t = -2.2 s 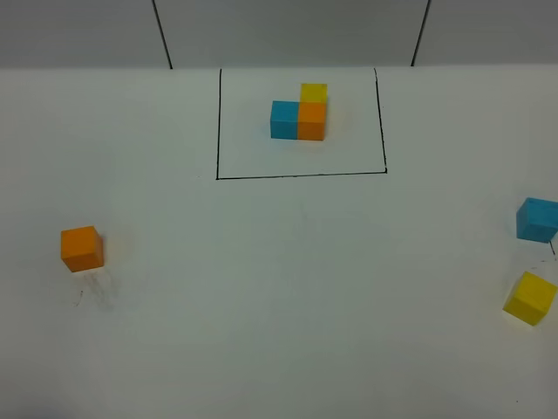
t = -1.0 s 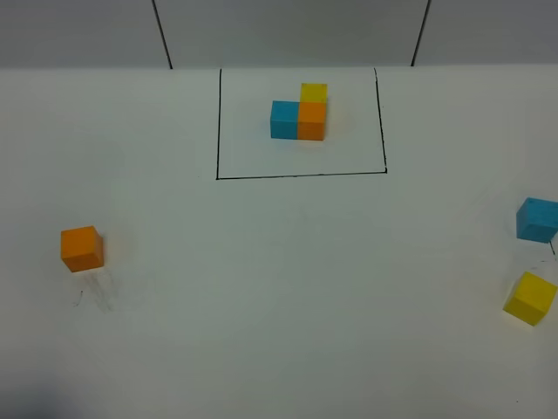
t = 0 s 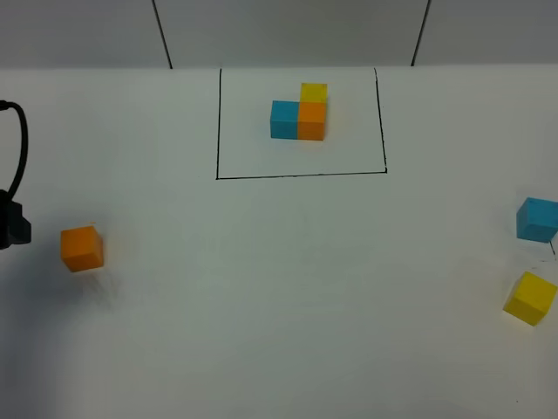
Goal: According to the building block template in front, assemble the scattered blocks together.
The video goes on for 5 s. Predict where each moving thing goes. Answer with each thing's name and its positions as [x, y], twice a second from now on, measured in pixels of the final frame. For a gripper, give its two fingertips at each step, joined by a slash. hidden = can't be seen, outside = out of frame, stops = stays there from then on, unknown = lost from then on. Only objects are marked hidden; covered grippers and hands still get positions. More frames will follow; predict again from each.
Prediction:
orange cube: [82, 249] [82, 249] [82, 249] [82, 249] [82, 249] [101, 239] hidden hidden hidden hidden [333, 274]
left gripper: [0, 244]/[24, 242] [7, 220]/[79, 219] [14, 228]/[85, 228] [34, 241]/[102, 241] [55, 254]/[119, 254] [82, 238]/[120, 243] [214, 242]/[231, 232] [293, 275]/[298, 248] [317, 299]/[320, 269] [327, 312]/[330, 271] [342, 300]/[342, 251]

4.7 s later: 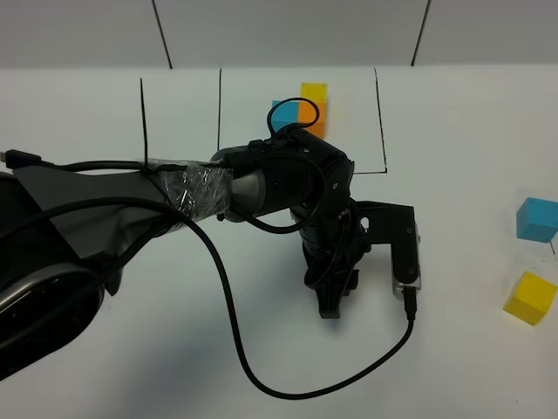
left gripper: [330, 316]/[332, 269] [352, 288]/[350, 237] [310, 184]/[305, 140] outside outside outside outside outside outside outside outside

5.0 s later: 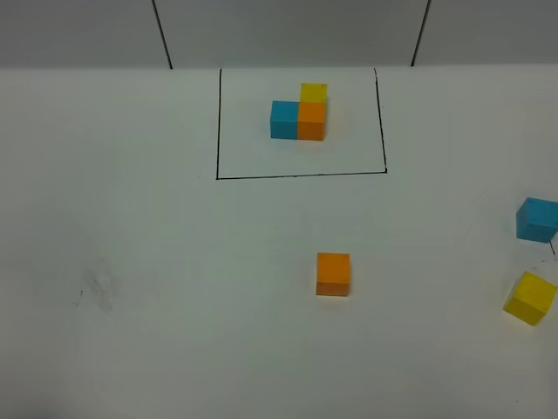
yellow cube: [530, 299] [530, 299] [530, 299] [530, 299] [530, 299] [530, 299] [530, 299] [529, 294] [523, 273] [486, 234] [410, 203]
right gripper: outside outside outside [509, 239]/[556, 259] [512, 256]/[556, 279] [514, 273]/[556, 298] [502, 280]/[556, 306] [499, 285]/[555, 308] [498, 268]/[547, 284] [463, 234]/[509, 241] [388, 206]/[432, 207]

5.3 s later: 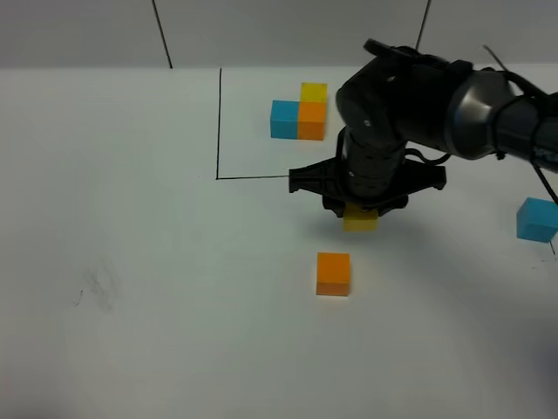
yellow cube: [360, 211] [338, 214] [335, 229] [335, 241] [334, 244] [337, 247] stops
right gripper: [341, 216]/[380, 215] [320, 221]/[357, 221] [317, 233]/[354, 234] [318, 244]/[354, 246] [316, 249]/[352, 252] [319, 254]/[355, 255] [321, 257]/[357, 258] [315, 256]/[355, 257] [320, 225]/[378, 222] [373, 99]/[436, 84] [401, 33]/[466, 12]

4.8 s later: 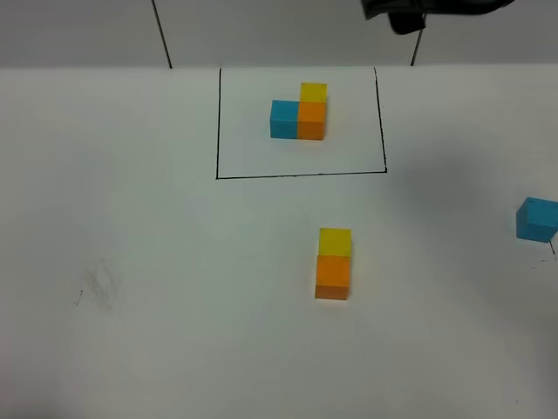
blue cube: [538, 220] [538, 220] [538, 220] [538, 220] [538, 220] [538, 220] [538, 220] [540, 223] [526, 207] [503, 178] hidden
right gripper: [401, 33]/[466, 12] outside outside outside outside [502, 206]/[556, 213] [501, 214]/[556, 221] [508, 222]/[556, 228] [503, 210]/[541, 204] [416, 207]/[441, 183] [305, 249]/[304, 220]

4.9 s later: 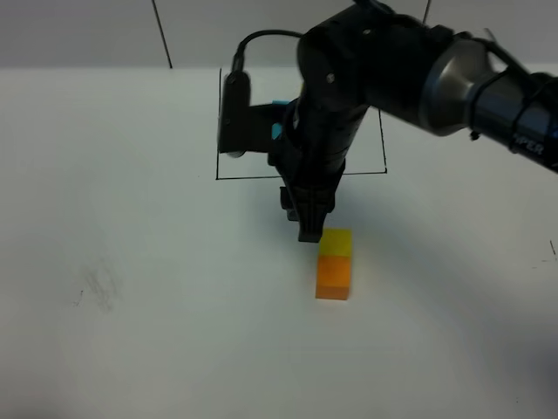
blue cube: hidden hidden hidden hidden [293, 278] [294, 279] [296, 279] [304, 277] [309, 273] stops
right gripper: [309, 241]/[307, 212] [293, 274]/[293, 244] [278, 307]/[280, 276] [273, 323]/[275, 290] [282, 321]/[285, 289] [287, 322]/[289, 289] [289, 322]/[292, 290] [298, 319]/[300, 287] [303, 314]/[304, 281] [311, 299]/[310, 254] [377, 238]/[349, 209]

